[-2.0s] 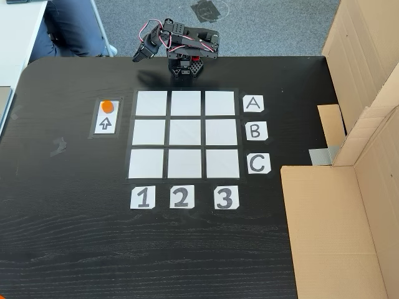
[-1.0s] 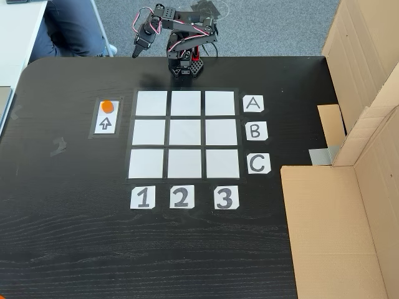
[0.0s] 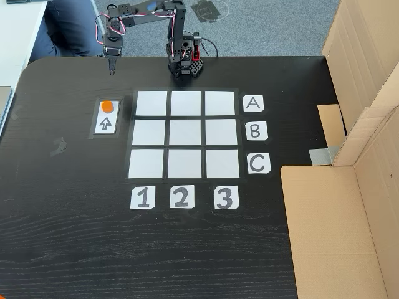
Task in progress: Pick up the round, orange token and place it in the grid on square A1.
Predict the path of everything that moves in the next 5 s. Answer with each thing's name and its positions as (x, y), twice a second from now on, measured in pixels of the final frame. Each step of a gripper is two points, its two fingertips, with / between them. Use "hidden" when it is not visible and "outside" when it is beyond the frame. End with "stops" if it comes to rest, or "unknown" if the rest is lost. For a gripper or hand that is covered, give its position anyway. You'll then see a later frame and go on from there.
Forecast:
round orange token: (107, 107) (107, 107) (107, 107) (107, 107) (107, 107) (107, 107) (107, 107) (107, 107) (103, 104) (92, 83) (113, 73)
gripper: (112, 66)/(112, 74) (104, 77)/(105, 90) (103, 88)/(105, 102) (106, 97)/(109, 110) (108, 100)/(112, 114) (105, 102)/(108, 116) (105, 103)/(108, 115) (107, 105)/(108, 111) (105, 104)/(106, 110) (92, 81)/(93, 87) (112, 68)/(113, 74)

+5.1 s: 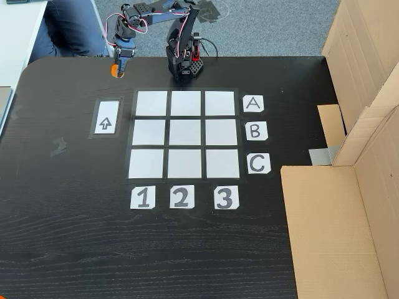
round orange token: (117, 71) (142, 82) (149, 89) (149, 95) (150, 97) stops
gripper: (118, 70)/(120, 76) (144, 82)/(148, 87) (146, 89)/(150, 94) (146, 95)/(150, 100) (147, 96)/(152, 101) (147, 97)/(153, 103) (145, 98)/(154, 107) (121, 93)/(130, 105) (116, 62)/(121, 75) (125, 47)/(124, 56) (134, 52)/(133, 54)

